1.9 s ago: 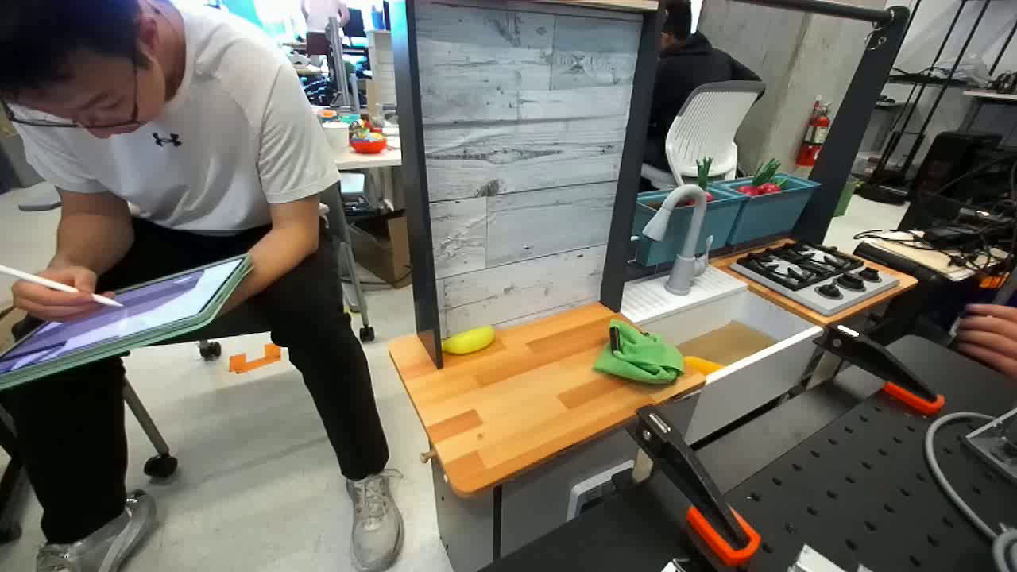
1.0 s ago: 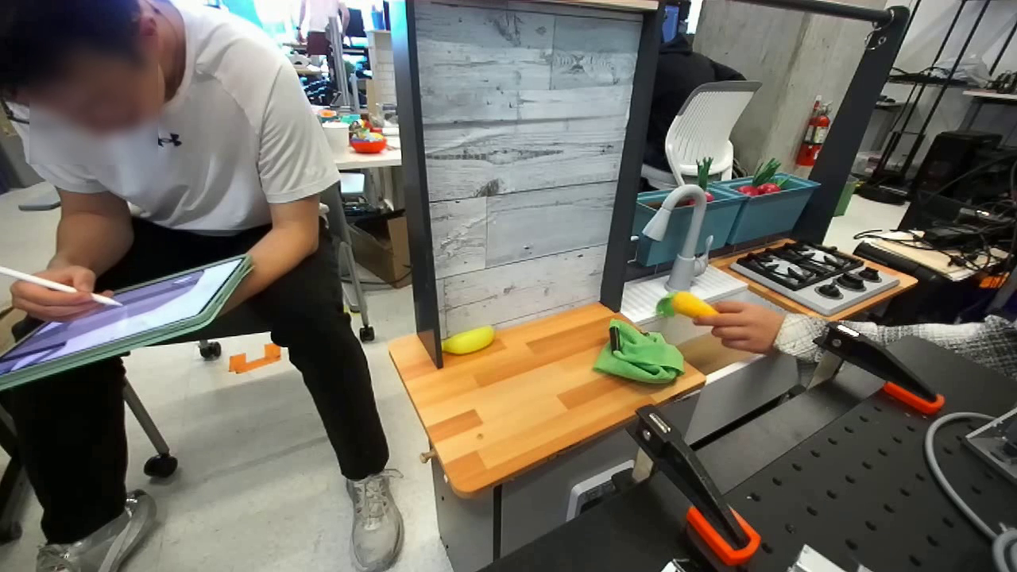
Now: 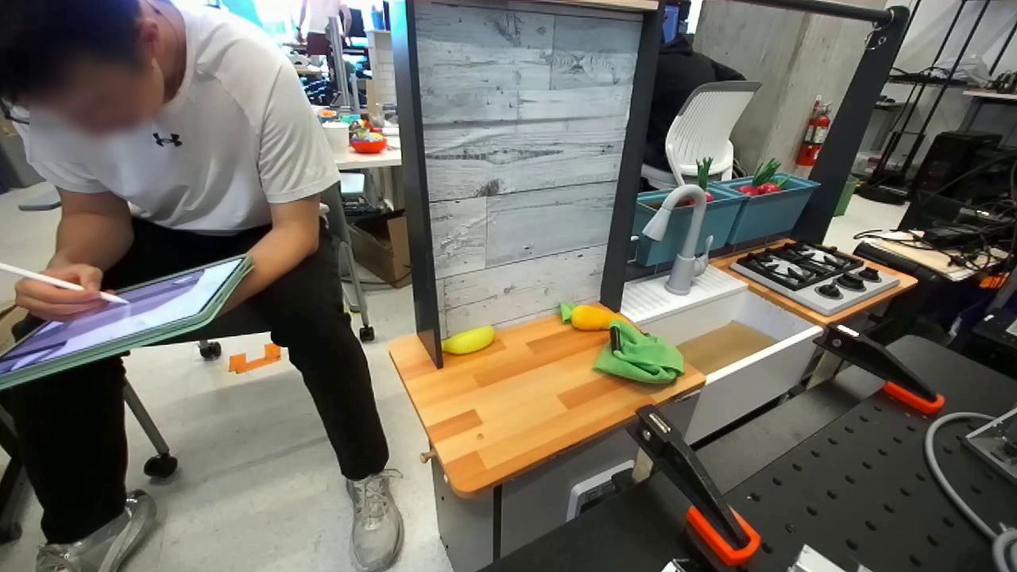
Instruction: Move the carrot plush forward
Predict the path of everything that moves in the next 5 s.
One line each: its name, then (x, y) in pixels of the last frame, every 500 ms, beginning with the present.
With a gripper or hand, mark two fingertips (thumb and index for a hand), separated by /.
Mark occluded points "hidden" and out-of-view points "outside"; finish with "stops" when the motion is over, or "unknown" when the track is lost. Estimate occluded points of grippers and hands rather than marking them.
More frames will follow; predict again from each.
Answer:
human hand with plaid sleeve on the right: outside outside outside outside outside outside outside outside (1009, 206)/(982, 215) (1006, 227)/(970, 239) (1003, 248)/(958, 263)
human hand with stylus on the left: (92, 284)/(89, 297) (68, 285)/(62, 298) (28, 270)/(21, 287) (60, 172)/(72, 189) (83, 117)/(66, 120) (98, 111)/(87, 115) (106, 138)/(127, 152) (86, 175)/(100, 208) (37, 220)/(12, 275) (30, 239)/(9, 278) (23, 258)/(5, 281)
middle human hand with tablet: outside outside outside (140, 214)/(77, 223) (163, 122)/(68, 117) (172, 114)/(76, 109) (172, 160)/(97, 165) (172, 184)/(108, 195) outside outside outside
gripper: outside outside outside outside (776, 115)/(680, 118) (765, 139)/(677, 141) (741, 167)/(663, 172) (685, 209)/(625, 216) (641, 247)/(593, 254) (622, 292)/(582, 306) (634, 295)/(598, 311)

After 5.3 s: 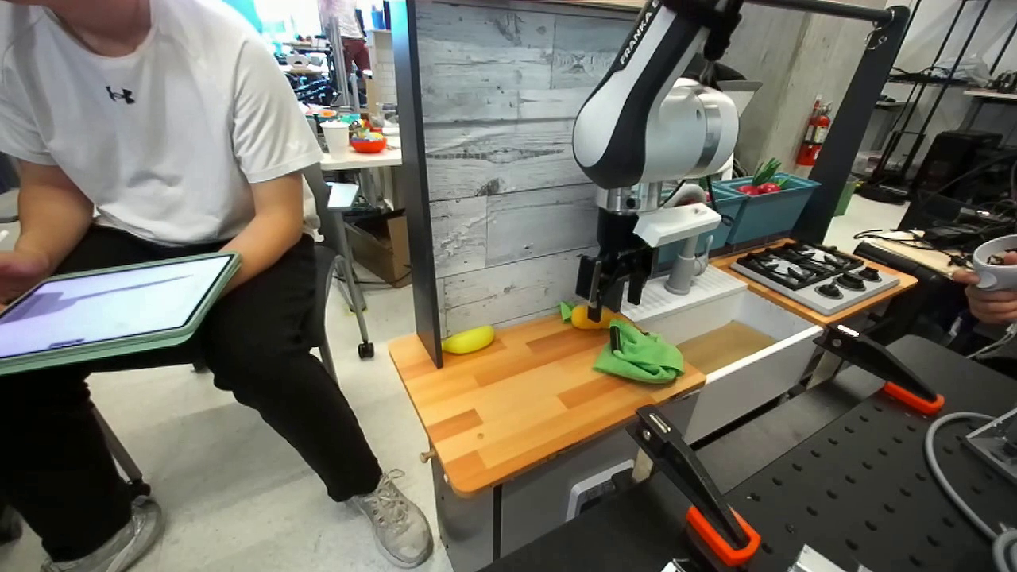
orange carrot plush: (594, 318) (594, 318) (594, 317) (594, 316) (594, 315) (584, 304) (546, 275) (515, 269) (510, 286) (522, 308) (541, 353)
human hand with plaid sleeve on the right: (1001, 259)/(952, 276) (1006, 257)/(973, 261) (1009, 255)/(984, 254) (1011, 253)/(990, 251) (1014, 251)/(996, 248) outside outside outside outside outside outside
human hand with stylus on the left: (19, 268)/(3, 283) (21, 271)/(8, 299) (21, 273)/(9, 304) (20, 274)/(9, 303) (19, 275)/(8, 302) (22, 264)/(54, 272) (19, 262)/(40, 272) (19, 264)/(52, 271) (19, 268)/(54, 278) stops
gripper: (632, 304)/(596, 320) (625, 313)/(589, 331) (619, 305)/(582, 326) (613, 319)/(594, 330) (608, 321)/(605, 323) (599, 311)/(596, 312) (563, 275)/(560, 277) (530, 278)/(527, 279) (531, 291)/(528, 292) (547, 320)/(543, 321) (566, 366)/(563, 368)

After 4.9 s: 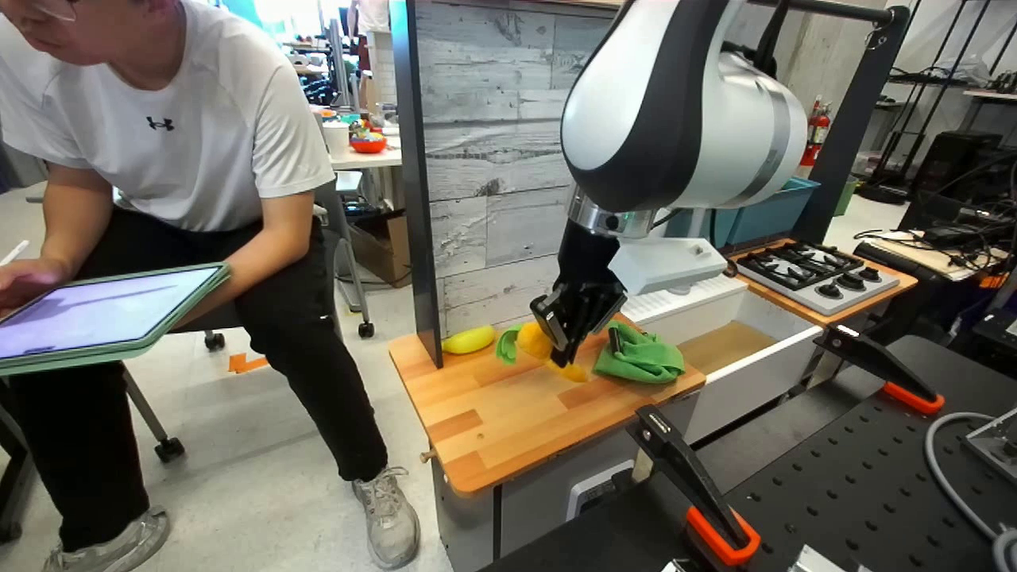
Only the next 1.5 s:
orange carrot plush: (539, 348) (553, 384) (551, 390) (547, 389)
human hand with stylus on the left: (19, 270)/(52, 278) (35, 260)/(22, 294) (38, 262)/(18, 306) (38, 267)/(21, 315)
gripper: (563, 361)/(560, 362) (581, 400)/(578, 401) (574, 400)/(567, 402) (584, 381)/(550, 393)

